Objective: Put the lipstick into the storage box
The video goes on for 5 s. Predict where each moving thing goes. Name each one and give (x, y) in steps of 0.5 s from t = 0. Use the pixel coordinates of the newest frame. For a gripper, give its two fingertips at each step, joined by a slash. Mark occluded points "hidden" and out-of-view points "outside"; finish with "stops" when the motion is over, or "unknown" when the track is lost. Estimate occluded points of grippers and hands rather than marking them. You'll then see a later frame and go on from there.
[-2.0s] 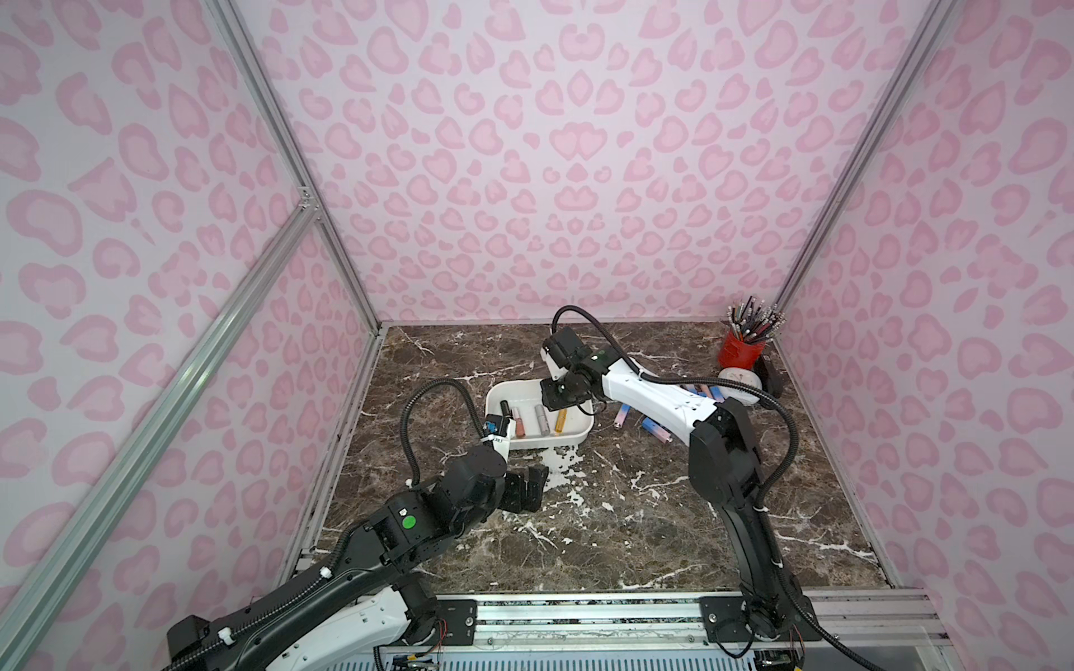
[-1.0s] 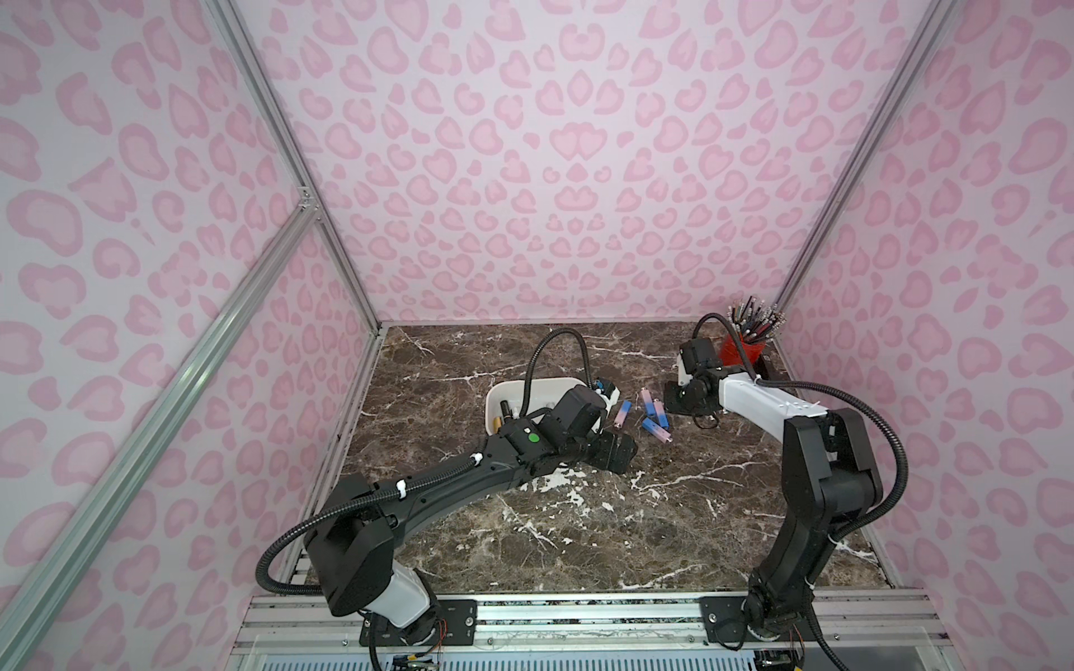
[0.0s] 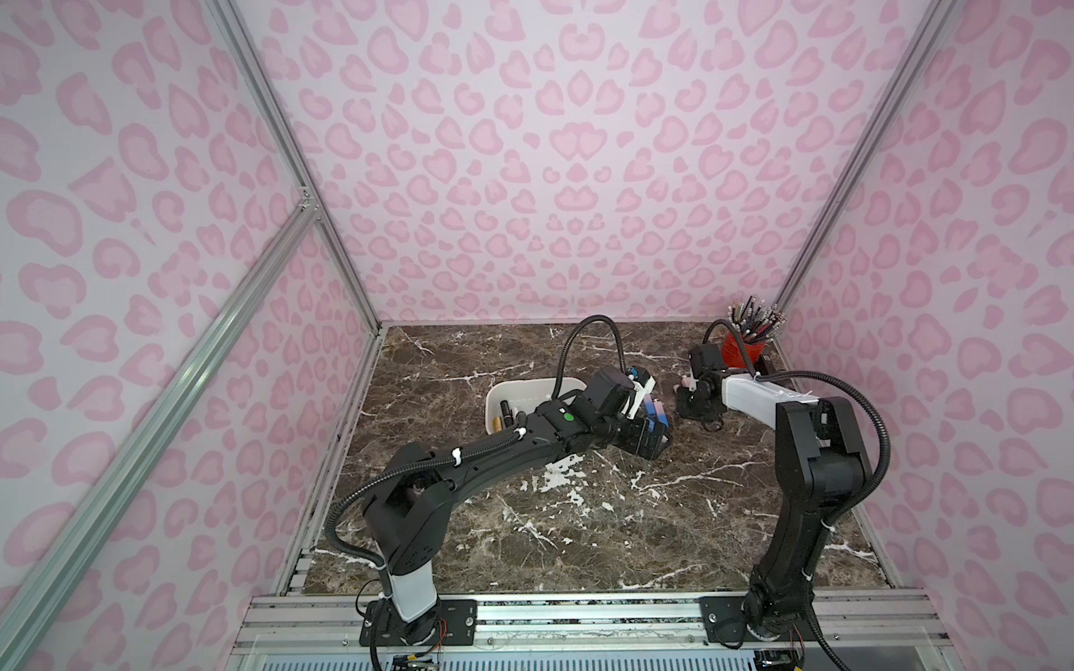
slim pink lipstick: (678, 404) (678, 403) (661, 396) (589, 392) (559, 400) (557, 412) (552, 416) hidden hidden hidden hidden
robot's left gripper: (635, 426)/(672, 442) (635, 427)/(673, 444) (614, 422)/(653, 440) (526, 440)/(569, 456) (487, 457)/(532, 467) (497, 455)/(542, 466) (541, 442)/(583, 455) (562, 435)/(603, 450) stops
robot's right gripper: (681, 412)/(693, 414) (684, 411)/(689, 412) (667, 406)/(673, 407) (597, 394)/(602, 393) (558, 417)/(565, 415) (594, 393)/(608, 390) (686, 380)/(697, 382) (715, 388)/(725, 391) (721, 401)/(731, 404) (717, 403)/(729, 406) (712, 404)/(718, 405)

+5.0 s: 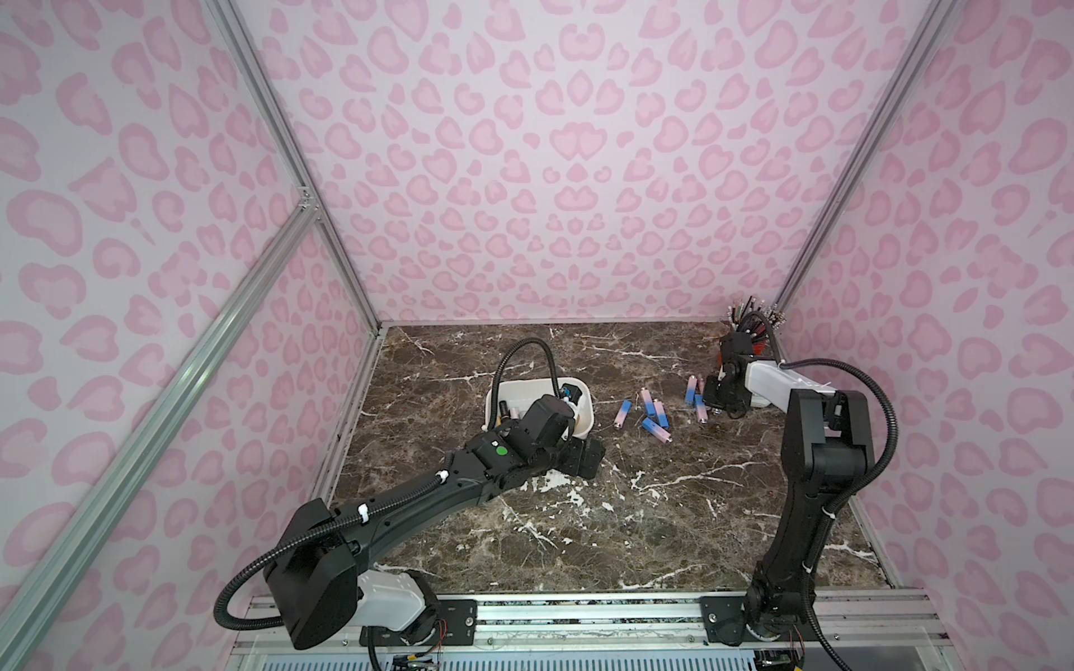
pink and blue lipstick: hidden (683, 372) (650, 380) (604, 390) (558, 400) (559, 413) hidden hidden hidden hidden (559, 413)
peach pink lipstick: hidden (710, 398) (710, 398) (710, 398) (710, 398) (710, 398) hidden (710, 398) hidden hidden (688, 376)
robot's left gripper: (564, 438)/(604, 453) (548, 442)/(590, 457) (522, 453)/(564, 465) (491, 463)/(535, 472) (484, 468)/(529, 476) (502, 459)/(547, 469) (576, 437)/(618, 453) (627, 423)/(667, 439) (630, 425)/(669, 442) (626, 428)/(665, 446) (610, 436)/(649, 454)
robot's right gripper: (713, 404)/(719, 405) (691, 389)/(698, 390) (629, 380)/(635, 380) (567, 389)/(573, 388) (557, 407)/(565, 405) (587, 394)/(600, 392) (686, 390)/(698, 392) (711, 396)/(721, 399) (710, 402)/(720, 405) (711, 403)/(716, 404) (699, 392)/(704, 394)

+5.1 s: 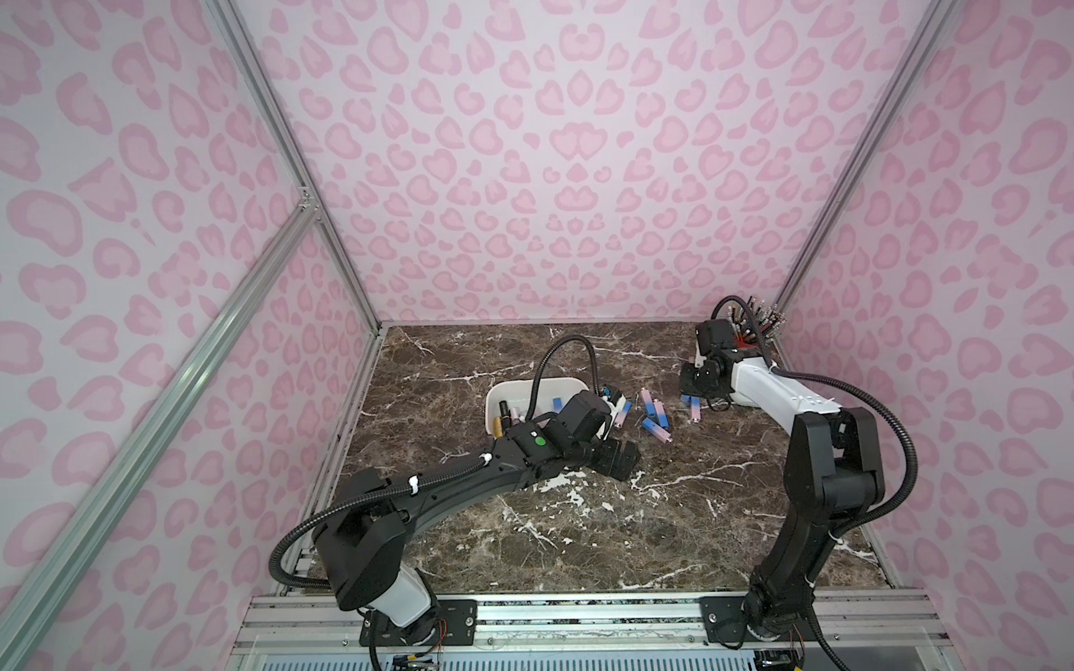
peach pink lipstick: (688, 376) (623, 369) (550, 393) (545, 409) stops
pink and blue lipstick: (695, 408) (695, 408) (695, 408) (695, 408) hidden hidden (695, 408) (695, 408) hidden hidden (656, 393)
robot's left gripper: (601, 440)/(640, 458) (564, 449)/(604, 466) (522, 453)/(565, 468) (507, 454)/(552, 467) (508, 449)/(553, 462) (508, 444)/(555, 458) (523, 440)/(568, 454) (533, 435)/(578, 451) (534, 434)/(579, 449) (534, 433)/(578, 449) (525, 437)/(570, 452)
robot's right gripper: (689, 388)/(694, 389) (620, 389)/(625, 389) (557, 404)/(562, 402) (545, 417)/(559, 413) (555, 412)/(570, 408) (595, 400)/(607, 398) (668, 399)/(680, 400) (686, 405)/(700, 408) (689, 409)/(702, 412) (692, 410)/(698, 411) (682, 404)/(688, 405)

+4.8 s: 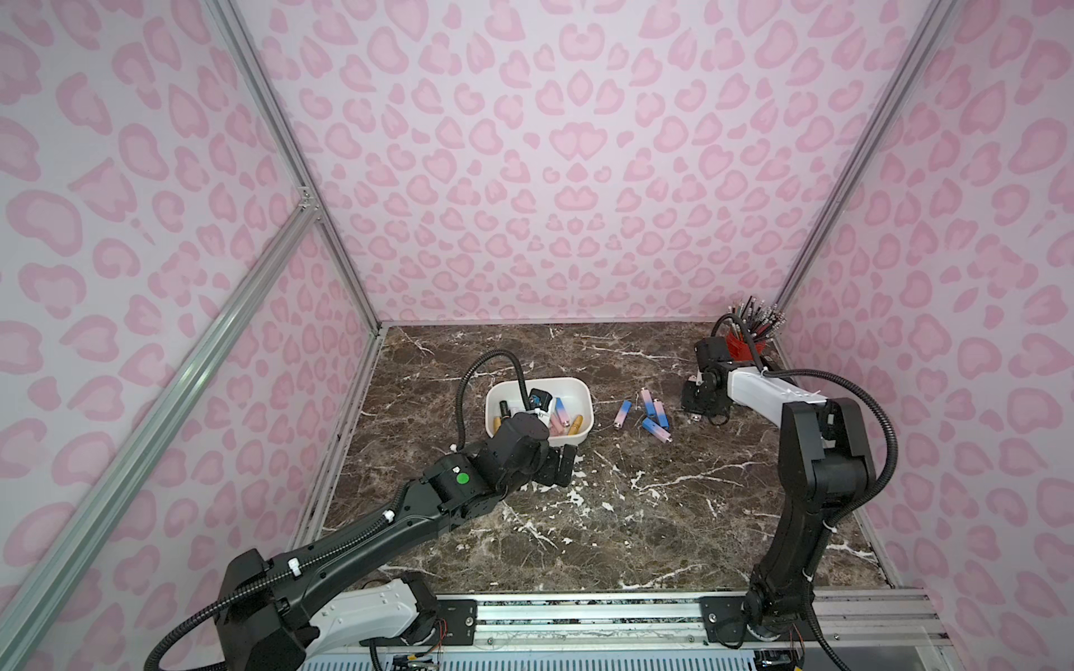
pink and blue lipstick: hidden (644, 394) (555, 401) (552, 415) (552, 418) hidden hidden hidden hidden hidden (552, 418)
pink and blue lipstick: hidden hidden (688, 391) (688, 391) hidden (688, 391) (688, 391) (688, 391) (682, 387) (650, 384) (566, 398)
robot's left gripper: (531, 434)/(576, 450) (512, 444)/(557, 457) (478, 458)/(524, 467) (476, 460)/(523, 468) (500, 451)/(545, 462) (570, 423)/(613, 438) (610, 426)/(651, 443) (610, 426)/(651, 444) (603, 431)/(643, 449) (577, 441)/(618, 459) (529, 452)/(573, 468)
robot's right gripper: (691, 408)/(697, 409) (648, 395)/(654, 395) (559, 398)/(565, 397) (548, 416)/(558, 412) (615, 389)/(627, 388) (674, 389)/(687, 391) (682, 393)/(695, 396) (683, 390)/(691, 392) (682, 393)/(689, 394) (650, 390)/(657, 391) (568, 398)/(575, 396)

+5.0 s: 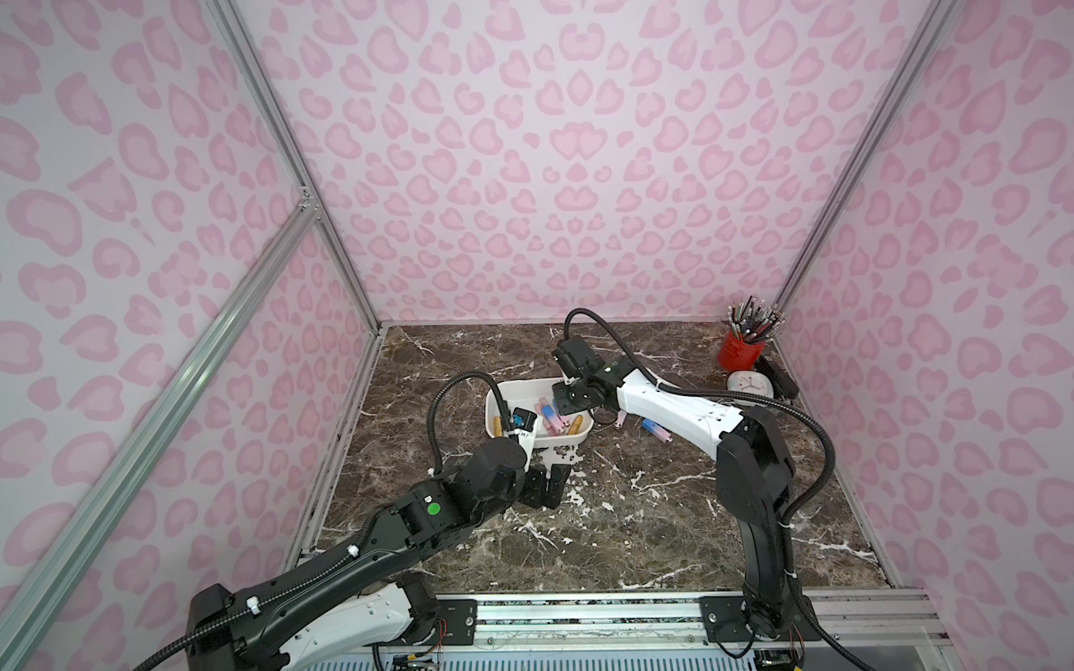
pink and blue lipstick: (561, 399) (545, 414) (545, 422) (545, 423) hidden hidden hidden hidden (545, 423) stops
pink and blue lipstick: hidden hidden (661, 413) (661, 413) (661, 413) (661, 413) (661, 413) (663, 411) (618, 393) (567, 408) (561, 418)
robot's left gripper: (527, 453)/(570, 469) (493, 464)/(539, 477) (496, 460)/(542, 472) (529, 454)/(573, 467) (564, 444)/(607, 459) (572, 442)/(615, 459) (572, 442)/(614, 459) (565, 445)/(607, 462) (543, 452)/(586, 468) (507, 460)/(551, 474) (501, 462)/(546, 474)
robot's right gripper: (564, 400)/(571, 398) (545, 414)/(556, 411) (564, 398)/(577, 395) (641, 395)/(653, 395) (659, 404)/(670, 405) (660, 409)/(671, 410) (657, 413)/(668, 415) (661, 411)/(667, 411) (612, 391)/(618, 390) (549, 402)/(556, 400) (554, 403)/(569, 399)

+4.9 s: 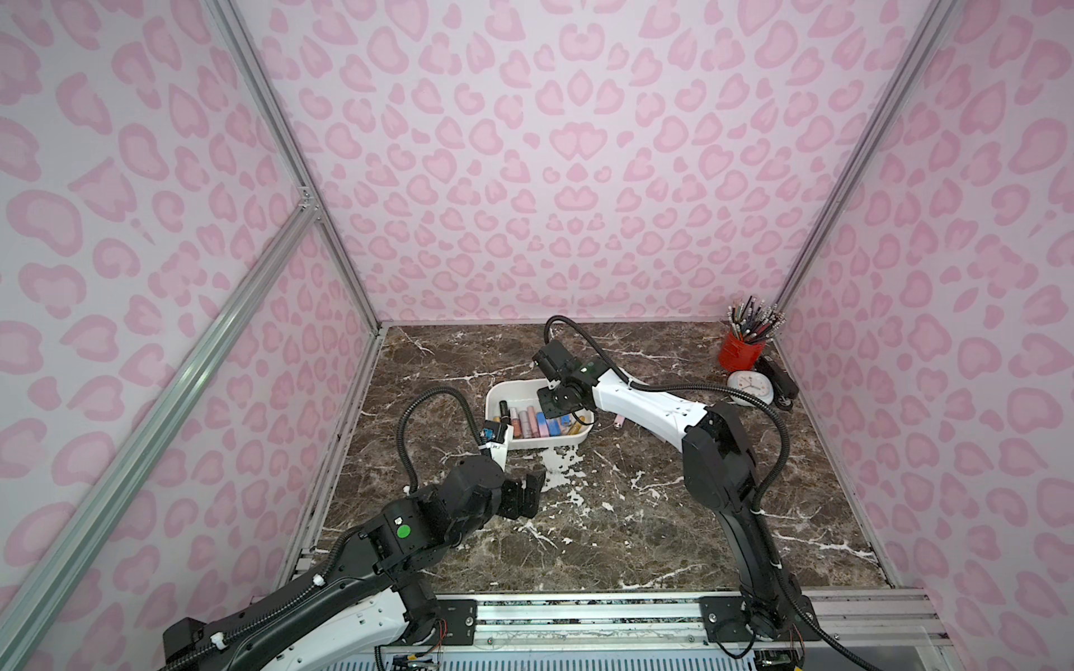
pink and blue lipstick: hidden hidden hidden hidden hidden (641, 394) (599, 387) (558, 399) (551, 408) stops
robot's left gripper: (500, 462)/(545, 474) (510, 457)/(555, 470) (528, 448)/(573, 462) (541, 441)/(586, 455) (542, 442)/(586, 456) (539, 442)/(584, 457) (518, 451)/(563, 465) (492, 466)/(537, 477) (488, 469)/(533, 480) (519, 460)/(564, 473) (576, 438)/(618, 454)
robot's right gripper: (547, 407)/(560, 403) (591, 406)/(606, 400) (636, 408)/(650, 405) (649, 405)/(660, 405) (644, 406)/(654, 406) (645, 401)/(651, 401) (601, 381)/(608, 381) (550, 398)/(557, 396) (541, 411)/(553, 407) (589, 402)/(601, 400) (640, 415)/(653, 415)

